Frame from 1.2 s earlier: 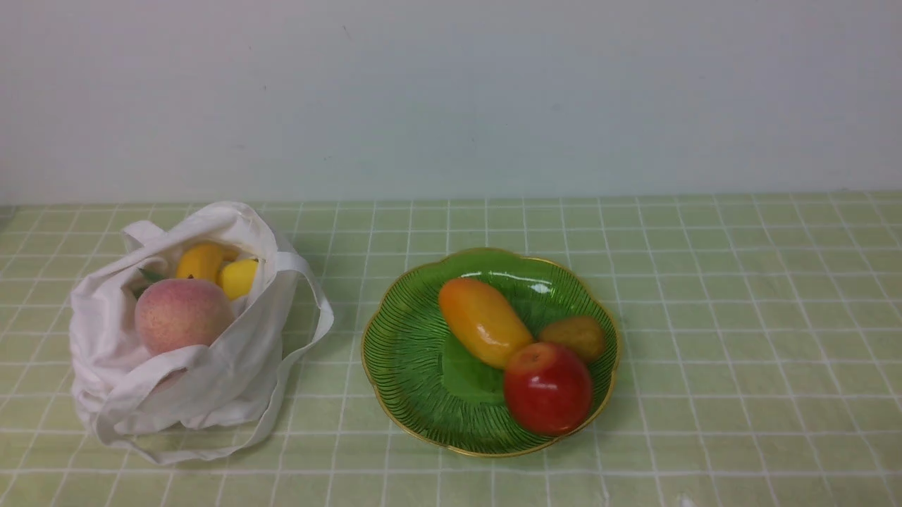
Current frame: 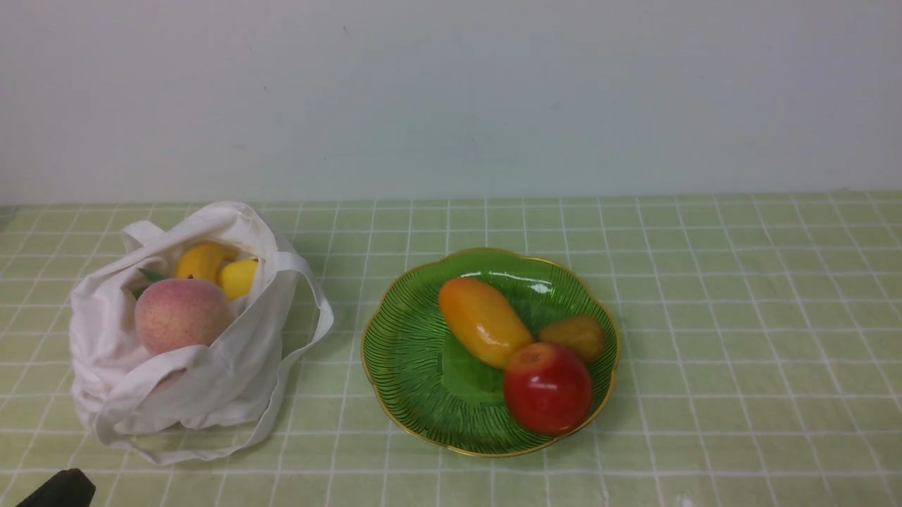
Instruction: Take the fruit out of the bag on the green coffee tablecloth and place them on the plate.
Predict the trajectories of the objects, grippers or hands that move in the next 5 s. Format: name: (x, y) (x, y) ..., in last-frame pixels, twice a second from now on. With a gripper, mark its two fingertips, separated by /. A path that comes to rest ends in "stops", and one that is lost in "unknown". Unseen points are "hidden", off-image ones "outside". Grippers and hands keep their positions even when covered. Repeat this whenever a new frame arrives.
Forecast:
pink peach: (183, 320) (183, 320) (183, 320) (183, 320) (183, 320) (181, 324) (179, 327) (232, 292) (299, 248) (440, 358) (452, 376)
robot's left gripper: (82, 487)/(82, 487) outside (169, 341)/(169, 341) (162, 278)/(167, 279) (123, 255)/(200, 282) (131, 274)/(210, 292) (152, 311)/(217, 325) (130, 273)/(197, 286) (263, 222)/(326, 233) (419, 332)/(471, 350) (421, 321)/(480, 339)

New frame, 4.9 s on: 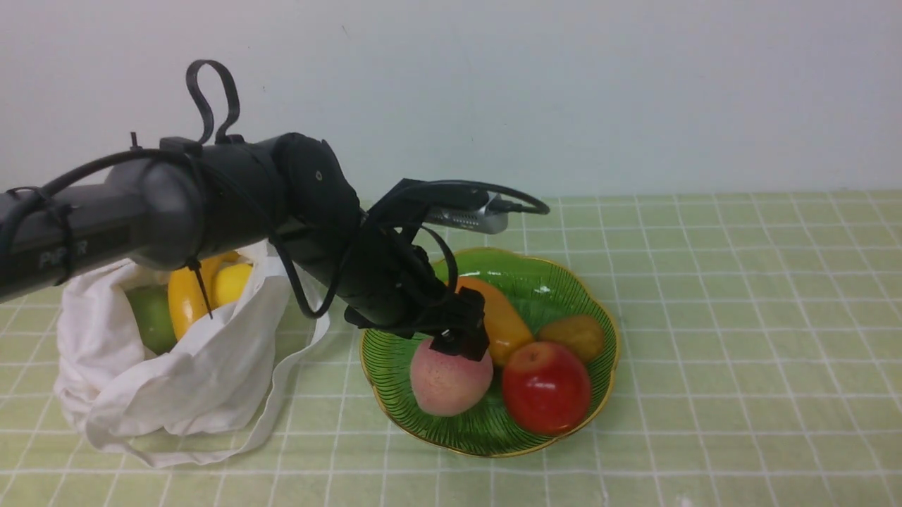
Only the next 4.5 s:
robot's left gripper: (422, 333)/(483, 352) (379, 165)/(381, 165) (155, 216)/(155, 216) (86, 357)/(86, 357) outside outside stops

